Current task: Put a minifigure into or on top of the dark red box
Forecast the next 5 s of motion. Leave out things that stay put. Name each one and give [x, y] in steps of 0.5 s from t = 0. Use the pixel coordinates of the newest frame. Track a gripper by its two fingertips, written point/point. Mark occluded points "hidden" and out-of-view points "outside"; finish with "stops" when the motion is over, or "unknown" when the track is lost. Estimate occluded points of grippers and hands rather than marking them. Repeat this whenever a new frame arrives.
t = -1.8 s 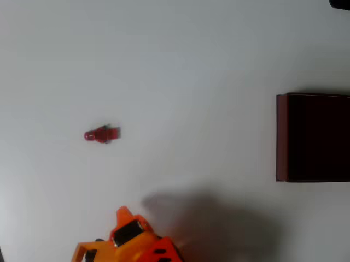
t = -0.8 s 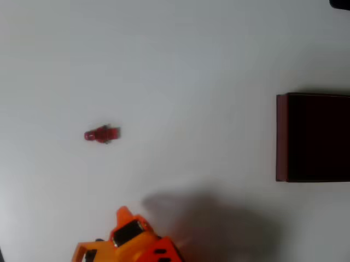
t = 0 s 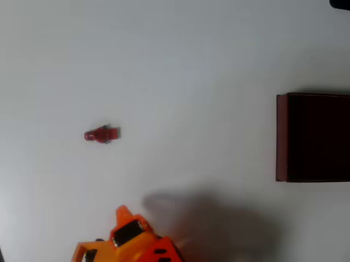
gripper: [126, 209]/[126, 209] [115, 207]/[114, 197] [121, 200]/[120, 184] [113, 182]/[113, 164] [111, 170]/[112, 153] [115, 156]/[115, 139] [104, 149]/[104, 132] [102, 147]/[100, 130] [106, 145]/[105, 129] [112, 143]/[110, 128] [113, 143]/[111, 128]

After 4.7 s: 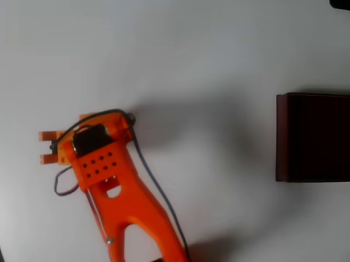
red minifigure: hidden hidden hidden hidden hidden hidden [176, 151] [254, 129] hidden hidden [318, 135]
gripper: [113, 143]/[111, 128] [116, 144]/[114, 130] [115, 144]/[114, 130] [115, 143]/[114, 134] [115, 143]/[115, 138] [143, 149]/[143, 143] [191, 160]/[194, 155] [263, 139]/[268, 135] [316, 136]/[321, 133] [322, 145]/[339, 135] [257, 150]/[268, 138]

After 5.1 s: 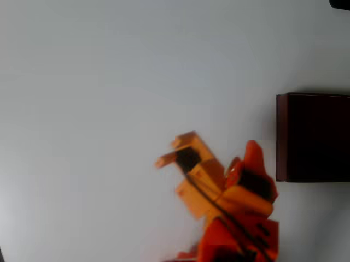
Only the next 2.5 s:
gripper: [239, 157]/[249, 145] [162, 183]/[164, 176] [146, 193]/[146, 192] [143, 201]/[143, 201] stops

